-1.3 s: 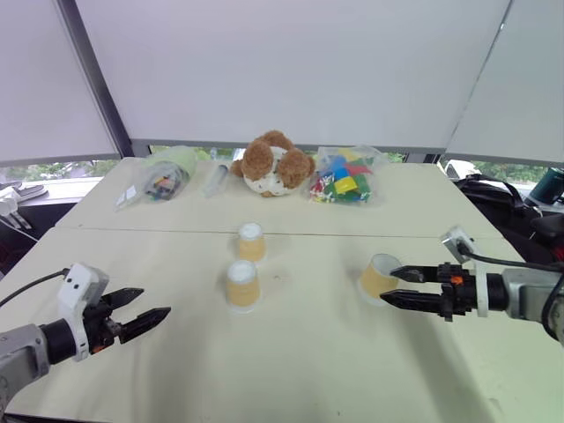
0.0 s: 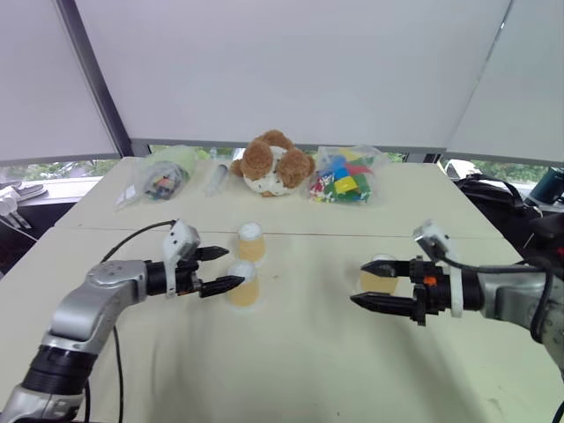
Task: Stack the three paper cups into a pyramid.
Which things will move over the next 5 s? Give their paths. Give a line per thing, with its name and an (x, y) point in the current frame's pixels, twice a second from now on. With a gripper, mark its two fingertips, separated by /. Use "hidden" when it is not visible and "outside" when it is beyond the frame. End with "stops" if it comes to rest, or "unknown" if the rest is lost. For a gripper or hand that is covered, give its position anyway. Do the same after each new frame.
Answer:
tan paper cup: (243, 286) (245, 285) (272, 294) (293, 300) (300, 300) stops
tan paper cup: (252, 244) (252, 244) (256, 244) (260, 244) (261, 244) (261, 244) (259, 243) (254, 258) (250, 284) (260, 286) (264, 290)
left gripper: (229, 251)/(245, 278) (247, 257)/(260, 281) (276, 267)/(289, 290) (267, 258)/(285, 281) (223, 233)/(246, 252) (231, 219)/(253, 236) (252, 222)/(270, 238) (250, 234)/(268, 251) (246, 256)/(264, 278) (258, 259)/(276, 282) (266, 263)/(281, 289)
right gripper: (360, 267)/(350, 298) (360, 279)/(348, 309) (375, 280)/(361, 307) (383, 278)/(368, 303) (383, 272)/(367, 296) (379, 267)/(363, 292) (377, 267)/(361, 292) (378, 267)/(362, 289) (378, 262)/(365, 283) (378, 275)/(365, 299) (375, 280)/(362, 307)

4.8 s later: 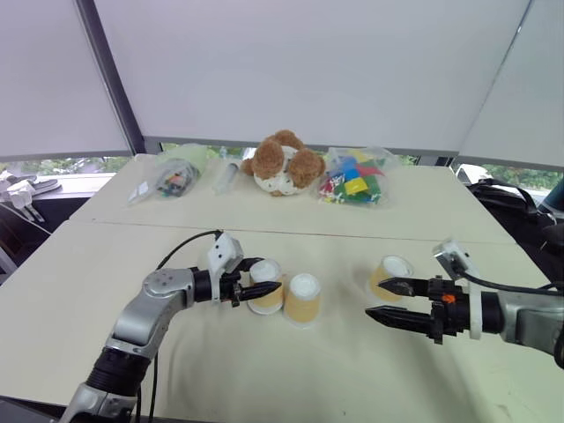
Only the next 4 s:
tan paper cup: (265, 286) (263, 292) (260, 292) (262, 293) (261, 293) (258, 294) stops
tan paper cup: (389, 281) (389, 281) (388, 281) (389, 281) (385, 277) (353, 260) (287, 261) (283, 261) (282, 263)
left gripper: (265, 259)/(282, 284) (261, 265)/(276, 293) (236, 263)/(252, 295) (219, 277)/(232, 313) (218, 279)/(233, 314) (213, 283)/(228, 318) (207, 285)/(224, 322) (204, 282)/(224, 318) (202, 282)/(222, 315)
right gripper: (377, 284)/(365, 311) (376, 275)/(362, 301) (394, 267)/(376, 288) (410, 257)/(385, 273) (399, 257)/(373, 272) (364, 236)/(343, 252) (293, 230)/(271, 255) (289, 231)/(265, 256) (285, 232)/(259, 265)

